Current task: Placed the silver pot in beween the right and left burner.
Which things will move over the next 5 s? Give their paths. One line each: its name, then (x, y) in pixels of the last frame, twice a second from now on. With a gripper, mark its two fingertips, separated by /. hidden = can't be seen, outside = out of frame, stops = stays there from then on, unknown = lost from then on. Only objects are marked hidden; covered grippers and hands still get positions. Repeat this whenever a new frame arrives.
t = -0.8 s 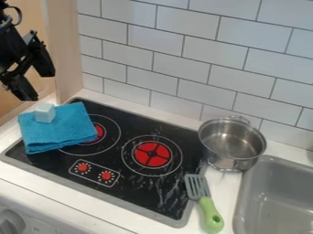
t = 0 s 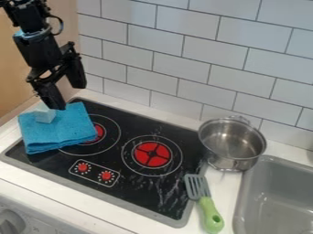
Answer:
silver pot: (232, 144) (232, 144) (232, 144) (232, 144) (232, 144) (233, 144) (236, 143) (240, 143) (244, 142) (206, 130) (169, 117)
black robot gripper: (61, 108)/(81, 87) (98, 109)/(124, 90) (134, 113)/(166, 97) (164, 121)/(202, 108) (179, 128)/(217, 120) (186, 137)/(223, 129) (193, 138)/(222, 131) (201, 139)/(220, 134) (208, 140)/(219, 136) (171, 131)/(181, 127) (134, 123)/(143, 119)

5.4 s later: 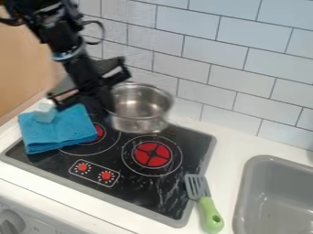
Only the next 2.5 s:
silver pot: (139, 107) (121, 127) (115, 136) (113, 139) stops
black robot gripper: (104, 116)/(113, 111) (87, 137)/(96, 131) (77, 144)/(91, 141) (68, 154)/(96, 143) (62, 145)/(97, 128) (57, 130)/(97, 110)

